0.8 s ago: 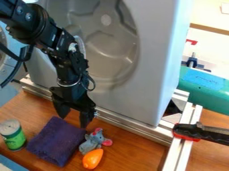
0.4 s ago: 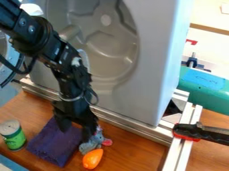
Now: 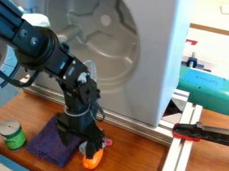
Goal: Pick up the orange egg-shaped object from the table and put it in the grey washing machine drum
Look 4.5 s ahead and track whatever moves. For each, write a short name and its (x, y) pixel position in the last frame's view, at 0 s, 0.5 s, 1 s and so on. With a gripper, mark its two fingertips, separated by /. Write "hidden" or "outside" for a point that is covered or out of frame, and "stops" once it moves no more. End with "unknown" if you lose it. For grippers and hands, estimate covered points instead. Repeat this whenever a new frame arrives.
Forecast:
orange egg-shaped object: (93, 159) (93, 159) (98, 161) (104, 161) (100, 149) (88, 110) (80, 70) (86, 56) (96, 61) (96, 61)
black robot gripper: (66, 146)/(89, 158) (77, 153)/(98, 169) (84, 160)/(105, 170) (89, 166)/(108, 170) (86, 155)/(104, 164) (76, 118)/(92, 127) (70, 79)/(86, 84) (78, 64)/(92, 68) (87, 69)/(102, 73) (86, 70)/(103, 73)

